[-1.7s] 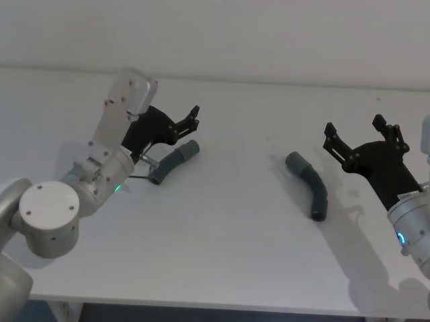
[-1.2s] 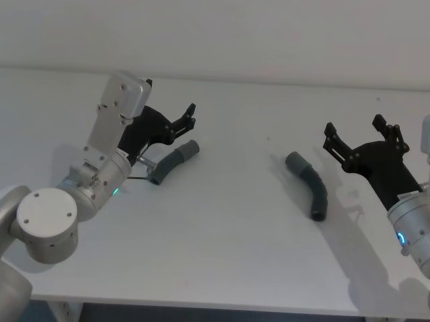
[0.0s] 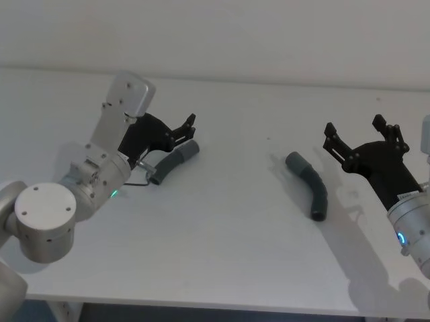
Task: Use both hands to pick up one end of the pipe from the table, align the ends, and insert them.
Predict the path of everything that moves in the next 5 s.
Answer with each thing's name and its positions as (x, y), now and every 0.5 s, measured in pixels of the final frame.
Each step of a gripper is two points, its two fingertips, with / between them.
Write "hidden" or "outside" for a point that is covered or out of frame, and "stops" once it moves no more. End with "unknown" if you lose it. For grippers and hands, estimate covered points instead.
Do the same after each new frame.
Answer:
robot's left gripper: (153, 93)/(193, 119) (155, 111)/(191, 140) (159, 124)/(190, 155) (159, 131)/(189, 160) (158, 135)/(188, 164) (159, 138)/(188, 166) (165, 144)/(188, 165) (171, 150)/(182, 160) stops
robot's right gripper: (328, 125)/(375, 116) (328, 125)/(375, 116) (328, 125)/(375, 116) (328, 125)/(375, 116) (328, 125)/(375, 116) (328, 125)/(375, 116) (328, 125)/(375, 116) (328, 125)/(375, 116) (328, 125)/(375, 115) (314, 133)/(359, 119) (300, 151)/(344, 138)

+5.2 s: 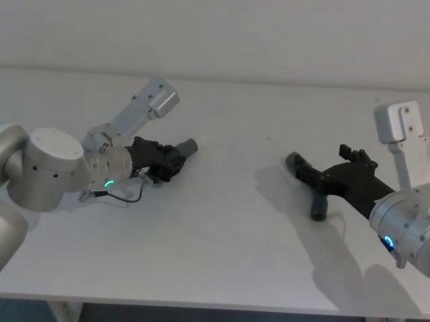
gray hose with white connector: (175, 157) (175, 157) (175, 157) (175, 157) (175, 157) (175, 157) (175, 157) (176, 156) (181, 141) (191, 127) (197, 131)
gray hose with wide socket: (311, 183) (311, 183) (311, 183) (311, 183) (311, 183) (310, 183) (305, 185) (305, 186) (304, 175) (302, 167) (302, 179)
robot's left gripper: (172, 151)/(182, 160) (172, 151)/(182, 160) (172, 151)/(182, 160) (172, 151)/(182, 160) (172, 151)/(182, 160) (172, 151)/(182, 160) (172, 151)/(182, 160) (172, 150)/(182, 159) (178, 134)/(188, 144) (190, 119)/(199, 130) (195, 125)/(203, 138)
robot's right gripper: (296, 159)/(340, 146) (294, 170)/(336, 157) (293, 178)/(335, 166) (290, 181)/(331, 169) (290, 183)/(330, 172) (289, 185)/(325, 175) (298, 184)/(315, 179) (304, 183)/(310, 181) (303, 172)/(309, 170) (299, 163)/(305, 159) (299, 178)/(303, 173)

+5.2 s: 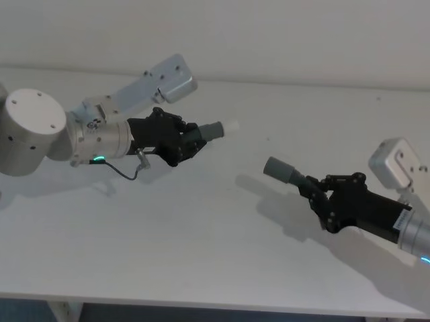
gray hose with white connector: (199, 135) (205, 149) (212, 160) (218, 165) (219, 167) (219, 168) (218, 170) (220, 171) (224, 171) (230, 172) (234, 172)
gray hose with wide socket: (302, 186) (302, 195) (301, 197) (300, 197) (300, 195) (299, 193) (299, 190) (299, 189) (300, 189) (302, 187) (304, 186)
robot's left gripper: (196, 130)/(202, 143) (202, 144)/(207, 158) (210, 154)/(215, 170) (216, 158)/(220, 174) (217, 160)/(221, 176) (216, 162)/(220, 177) (215, 163)/(219, 179) (216, 163)/(220, 179) (221, 165)/(225, 181) (229, 168)/(233, 183) (233, 164)/(237, 179)
robot's right gripper: (301, 188)/(305, 182) (302, 199)/(306, 192) (301, 199)/(305, 192) (299, 200)/(303, 193) (299, 197)/(303, 191) (299, 194)/(303, 188) (299, 192)/(303, 186) (299, 192)/(303, 185) (299, 190)/(303, 184) (299, 186)/(303, 180) (300, 187)/(304, 180)

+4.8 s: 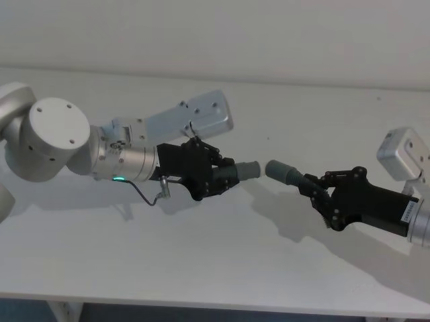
gray hose with white connector: (234, 173) (233, 171) (232, 170) (232, 172) (230, 174) (227, 173) (225, 176) (220, 179) (215, 181) (215, 183) (209, 185)
gray hose with wide socket: (303, 186) (305, 187) (306, 188) (305, 191) (304, 192) (303, 192) (303, 195) (303, 199) (304, 203) stops
robot's left gripper: (233, 166)/(236, 181) (232, 161)/(236, 177) (230, 161)/(234, 177) (231, 165)/(234, 181) (228, 167)/(231, 183) (226, 165)/(229, 181) (226, 166)/(229, 182) (219, 171)/(221, 187) (214, 173)/(216, 189) (215, 175)/(217, 192) (208, 176)/(210, 193)
robot's right gripper: (300, 186)/(303, 179) (302, 188)/(305, 182) (304, 191)/(307, 184) (303, 193)/(306, 187) (301, 196)/(304, 189) (300, 196)/(303, 189) (300, 198)/(303, 191) (302, 201)/(304, 194) (303, 205)/(305, 197) stops

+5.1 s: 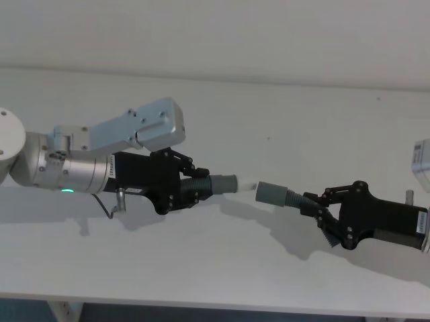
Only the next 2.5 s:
gray hose with wide socket: (301, 204) (299, 205) (297, 203) (294, 202) (291, 200) (289, 199)
robot's right gripper: (301, 206)/(303, 198) (299, 206)/(301, 199) (297, 206)/(299, 199) (294, 203)/(296, 196) (290, 200)/(292, 193) (287, 199)/(290, 192)

